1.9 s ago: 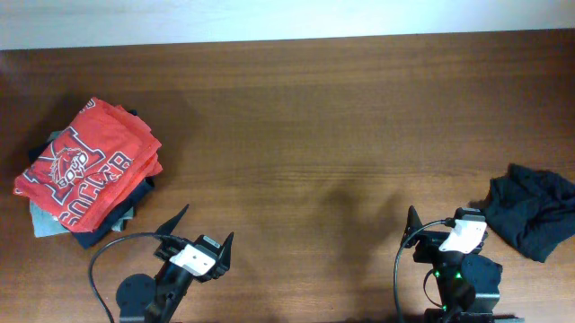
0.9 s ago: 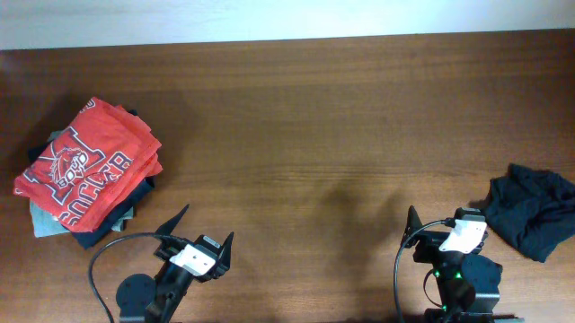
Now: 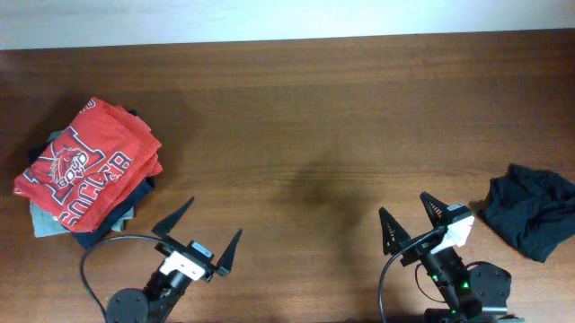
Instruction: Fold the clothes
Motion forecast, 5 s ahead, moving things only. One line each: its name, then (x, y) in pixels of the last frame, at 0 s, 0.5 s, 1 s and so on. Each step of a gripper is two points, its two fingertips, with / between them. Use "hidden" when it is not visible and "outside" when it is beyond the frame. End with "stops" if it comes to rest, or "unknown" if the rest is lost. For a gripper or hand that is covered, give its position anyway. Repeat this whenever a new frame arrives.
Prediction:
dark t-shirt: (534, 210) (534, 210) (534, 210) (534, 210) (534, 210) (534, 210) (530, 199) (447, 140) (343, 175) (346, 182) (355, 181)
robot's left gripper: (193, 198)/(237, 228) (180, 152)/(226, 177) (196, 144)/(235, 157) (218, 133)/(261, 154) (216, 133)/(260, 153) (216, 133)/(260, 153) (216, 133)/(260, 153) (215, 132)/(259, 152) (202, 132)/(249, 150) (197, 132)/(244, 150) (198, 133)/(245, 150)
robot's right gripper: (383, 210)/(422, 195) (387, 193)/(425, 184) (392, 159)/(429, 167) (521, 161)/(544, 199) (553, 214)/(564, 249) (560, 218)/(568, 241) (548, 170)/(548, 170) (426, 111)/(426, 111) (317, 155)/(321, 154) (342, 149)/(361, 146) (412, 153)/(435, 163)

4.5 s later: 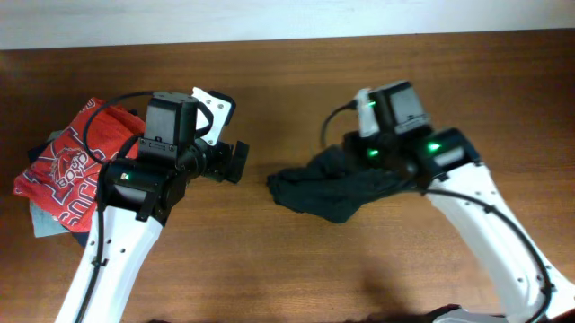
dark t-shirt: (346, 182) (355, 181) (353, 181) (371, 134) (385, 138) (477, 128) (344, 103) (295, 165) (309, 179) (314, 185) (314, 185)
robot's left gripper: (197, 132)/(244, 150) (198, 133)/(245, 150) (198, 133)/(245, 150) (198, 132)/(245, 149) (198, 133)/(245, 150) (198, 130)/(245, 147) (158, 134)/(210, 141) (151, 135)/(203, 138) (168, 138)/(218, 143) (199, 170)/(239, 174) (215, 182)/(233, 184)
robot's right gripper: (342, 149)/(361, 146) (412, 153)/(435, 163) (404, 159)/(404, 159) (431, 81)/(431, 81) (456, 92)/(456, 92) (526, 38)/(526, 38) (354, 26)/(354, 26) (407, 93)/(418, 95) (430, 116)/(465, 125) stops

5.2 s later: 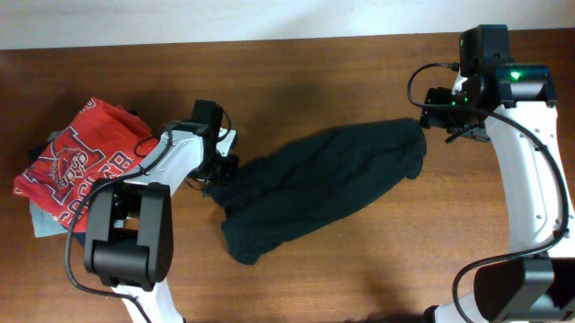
dark t-shirt: (314, 185) (301, 179) (279, 153) (279, 155) (279, 155) (279, 155) (279, 155) (279, 155) (281, 151) (279, 144) (279, 144)
robot's left gripper: (224, 180)/(226, 181) (222, 126)/(222, 126) (207, 84)/(207, 84) (191, 89)/(215, 95) (213, 118)/(230, 122) (219, 146)/(236, 150) (221, 168)/(237, 172) (221, 167)/(240, 173) (221, 167)/(240, 173) (221, 166)/(241, 172) (221, 178)/(236, 182)
robot's right gripper: (427, 118)/(463, 127) (427, 118)/(463, 127) (427, 117)/(463, 126) (411, 125)/(450, 133) (389, 113)/(412, 115) (386, 121)/(398, 122) (392, 117)/(393, 117) (389, 120)/(395, 120) (400, 82)/(400, 82) (399, 70)/(428, 69) (391, 101)/(418, 104)

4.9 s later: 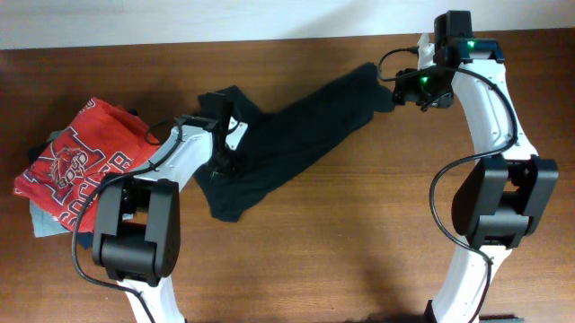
dark t-shirt: (279, 144) (277, 145) (276, 146) (274, 147) (272, 149) (271, 149) (271, 149) (271, 149) (274, 137) (274, 132) (272, 137)
robot's left gripper: (222, 171)/(239, 176) (226, 159)/(242, 167) (201, 154)/(239, 167) (222, 191)/(249, 202) (188, 129)/(227, 131) (189, 113)/(222, 112) (195, 113)/(226, 112) (211, 114)/(220, 114) (211, 82)/(211, 82) (207, 71)/(207, 71) (204, 86)/(204, 86)
robot's right gripper: (393, 99)/(420, 101) (383, 115)/(406, 119) (394, 100)/(436, 100) (409, 117)/(459, 125) (397, 127)/(445, 134) (395, 135)/(441, 142) (396, 135)/(441, 142) (396, 135)/(440, 142) (391, 112)/(439, 120) (381, 91)/(385, 92) (355, 101)/(355, 101)

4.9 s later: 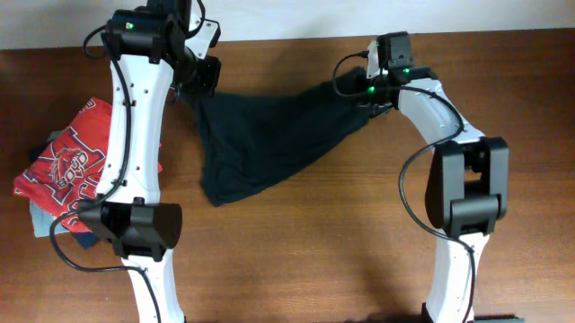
dark t-shirt: (274, 136) (264, 137) (267, 146) (261, 145) (261, 145) (264, 144) (281, 118) (292, 98) (296, 86) (296, 111) (296, 136)
robot's left gripper: (205, 87)/(205, 87) (188, 66)/(188, 66) (183, 65)/(183, 65) (182, 66)/(182, 66) (182, 66)/(182, 66) (182, 66)/(182, 66) (179, 53)/(179, 53) (143, 12)/(143, 12) outside outside (174, 30)/(174, 30)
robot's right gripper: (357, 94)/(357, 94) (369, 144)/(369, 144) (381, 113)/(394, 114) (358, 101)/(375, 100) (319, 119)/(334, 116) (339, 124)/(339, 124) (387, 64)/(387, 63) (443, 48)/(444, 48) (468, 39)/(468, 39) (471, 36)/(471, 36) (488, 100)/(488, 100)

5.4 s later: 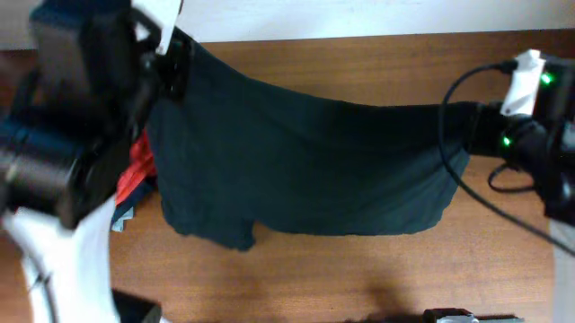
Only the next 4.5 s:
dark t-shirt: (296, 156) (307, 160) (309, 161) (309, 161) (309, 161) (317, 166) (326, 171) (331, 174) stops
robot's left gripper: (163, 23)/(163, 23) (217, 46)/(229, 52) (198, 52)/(220, 63) (228, 78)/(237, 82) (242, 103)/(248, 106) (243, 102)/(249, 105) (238, 104)/(248, 110) (167, 82)/(187, 89) (125, 146)/(150, 146) (206, 234)/(227, 228)
robot's right gripper: (477, 113)/(477, 113) (417, 95)/(437, 97) (419, 134)/(455, 139) (430, 161)/(431, 162) (400, 195)/(400, 195) (424, 230)/(424, 230) (425, 199)/(432, 202) (424, 162)/(452, 176) (412, 166)/(442, 178) (410, 169)/(441, 181)

